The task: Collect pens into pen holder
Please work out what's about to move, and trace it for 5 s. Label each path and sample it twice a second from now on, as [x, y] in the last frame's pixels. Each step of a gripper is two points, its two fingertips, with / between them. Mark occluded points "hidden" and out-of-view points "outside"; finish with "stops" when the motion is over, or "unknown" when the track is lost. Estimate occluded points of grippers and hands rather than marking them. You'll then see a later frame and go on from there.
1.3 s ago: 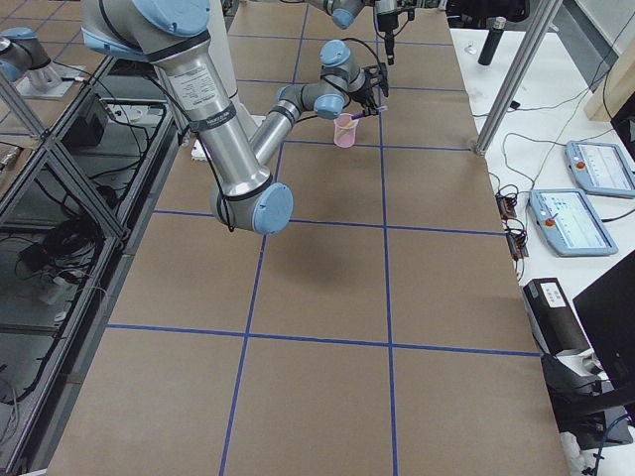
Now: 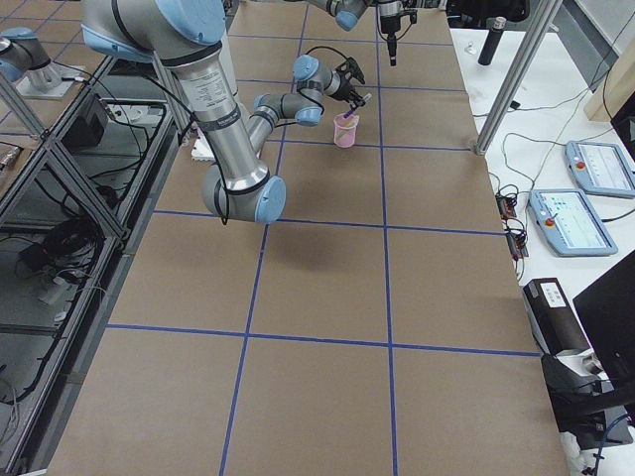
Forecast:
purple pen: [357, 106] [354, 111] [351, 115] [349, 118] stops
robot's left gripper: [393, 62]/[393, 69] [392, 62]/[392, 69] [392, 63]/[392, 69] [396, 54]/[395, 61] [402, 19]/[400, 29] outside/[394, 2] outside/[380, 5] outside/[371, 3] outside stops
robot's right gripper: [362, 101]/[364, 104] [357, 105]/[359, 108] [355, 97]/[360, 107] [348, 93]/[357, 108] [360, 137]/[364, 150] [382, 192]/[387, 211] [377, 247]/[383, 273] [379, 304]/[382, 337] [369, 320]/[369, 356] [357, 285]/[355, 320] [352, 283]/[348, 318]

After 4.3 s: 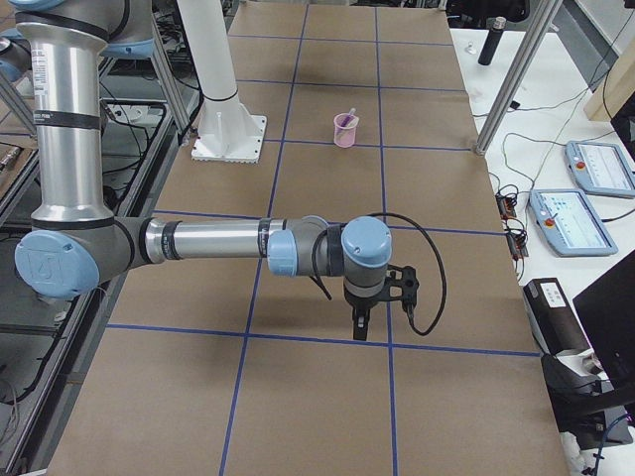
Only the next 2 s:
robot's right gripper: [362, 296]/[360, 332] [353, 282]/[350, 317] [350, 288]/[346, 323] stops

